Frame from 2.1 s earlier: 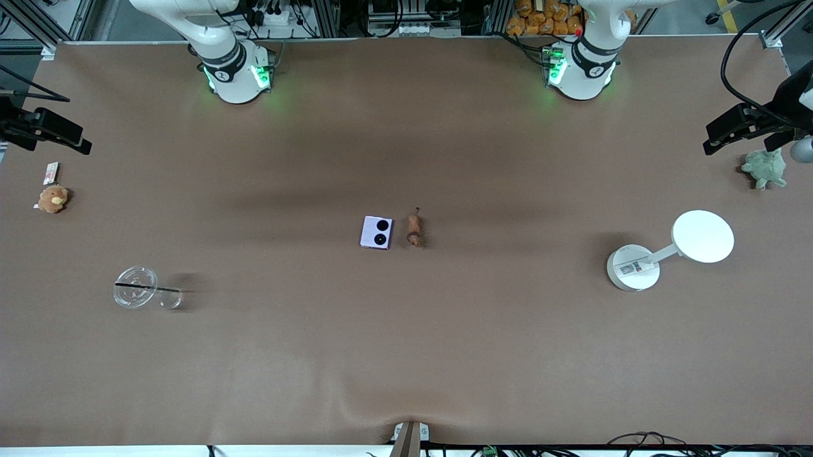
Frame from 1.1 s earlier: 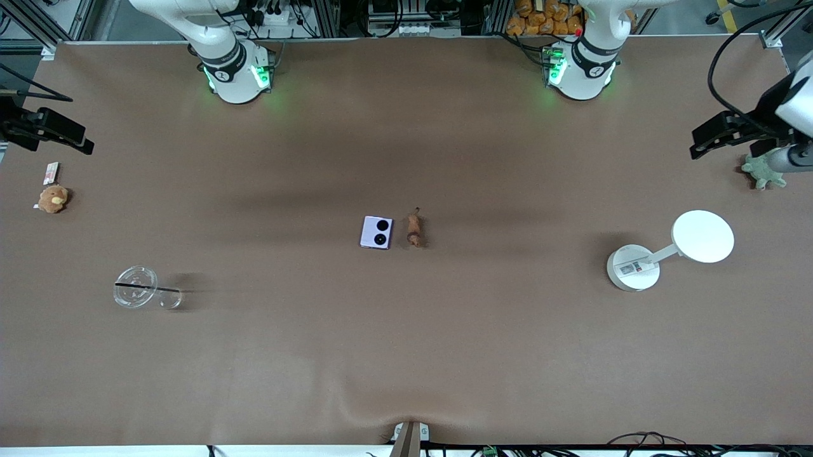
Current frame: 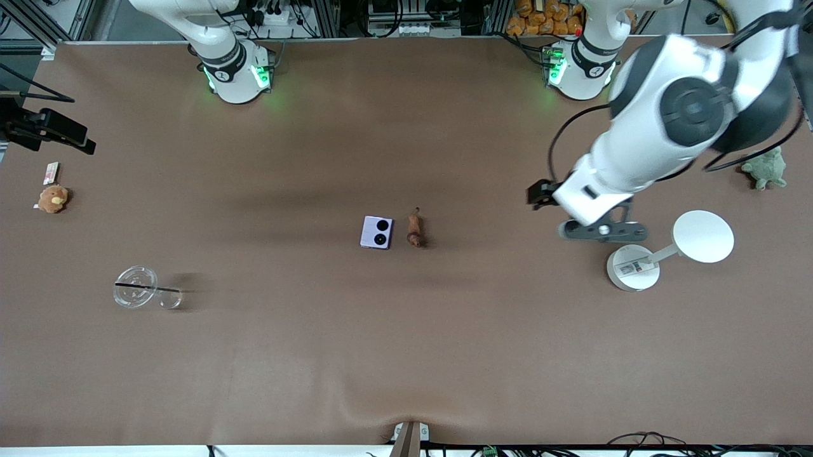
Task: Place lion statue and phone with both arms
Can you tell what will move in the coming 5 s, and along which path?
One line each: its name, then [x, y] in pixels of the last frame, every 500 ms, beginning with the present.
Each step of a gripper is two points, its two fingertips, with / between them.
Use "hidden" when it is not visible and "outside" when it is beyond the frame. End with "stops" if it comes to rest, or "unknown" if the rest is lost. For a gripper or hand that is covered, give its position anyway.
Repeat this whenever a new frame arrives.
robot's left gripper: [537, 207]/[583, 209] [474, 223]/[515, 223] [415, 225]/[452, 222] [400, 233]/[432, 230] [401, 235]/[423, 233] [406, 237]/[419, 236] [430, 246]/[445, 244] [504, 255]/[519, 254] [561, 256]/[576, 255] [600, 263]/[615, 263] [604, 266]/[619, 266]
robot's right gripper: [43, 147]/[93, 150] [47, 148]/[98, 150] [51, 148]/[101, 150] [56, 151]/[105, 153] [70, 163]/[119, 164] [126, 197]/[171, 195] [176, 203]/[221, 204] [266, 214]/[308, 219] [328, 228]/[365, 232] [356, 232]/[390, 235] [363, 233]/[396, 234]

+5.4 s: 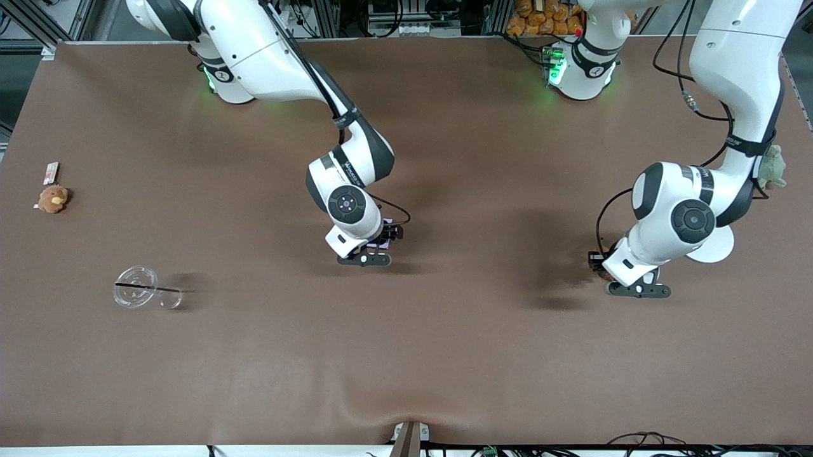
lavender flip phone: [376, 232] [376, 232] [376, 232] [367, 238] [323, 258] [250, 282] [215, 288] [211, 296] stops
robot's left gripper: [595, 270]/[609, 270] [581, 270]/[594, 271] [579, 271]/[593, 272] [584, 269]/[598, 271] [586, 268]/[600, 270] [585, 267]/[607, 270] [583, 271]/[618, 274] [578, 268]/[616, 274] [610, 249]/[659, 254] [639, 225]/[698, 228] [661, 186]/[723, 188]
robot's right gripper: [361, 235]/[393, 235] [360, 234]/[391, 235] [360, 234]/[391, 235] [363, 235]/[390, 235] [308, 263]/[337, 265] [230, 287]/[260, 289] [200, 293]/[231, 293] [198, 300]/[228, 300] stops

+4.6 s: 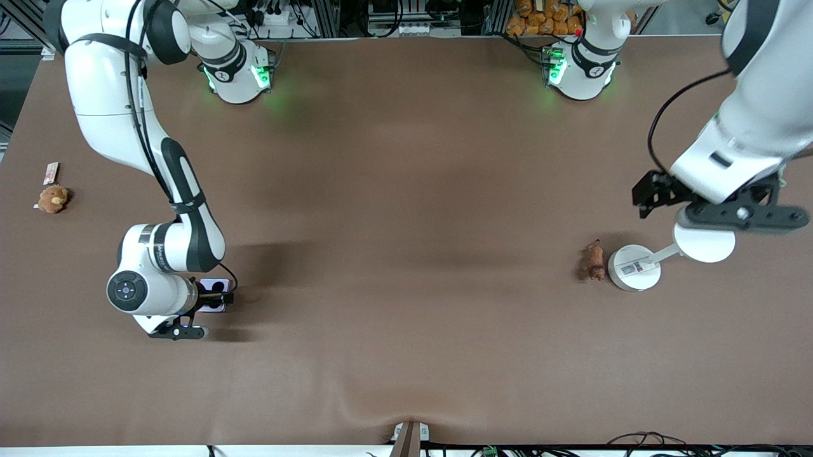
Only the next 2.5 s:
robot's left gripper: [644, 216]/[703, 220] [668, 177]/[730, 178] [677, 155]/[737, 153] [691, 134]/[750, 130] [686, 129]/[743, 126] [682, 137]/[738, 134]
robot's right gripper: [197, 299]/[227, 299] [195, 299]/[228, 300] [193, 304]/[228, 304] [151, 297]/[193, 295] [70, 221]/[121, 218] [34, 158]/[85, 158]

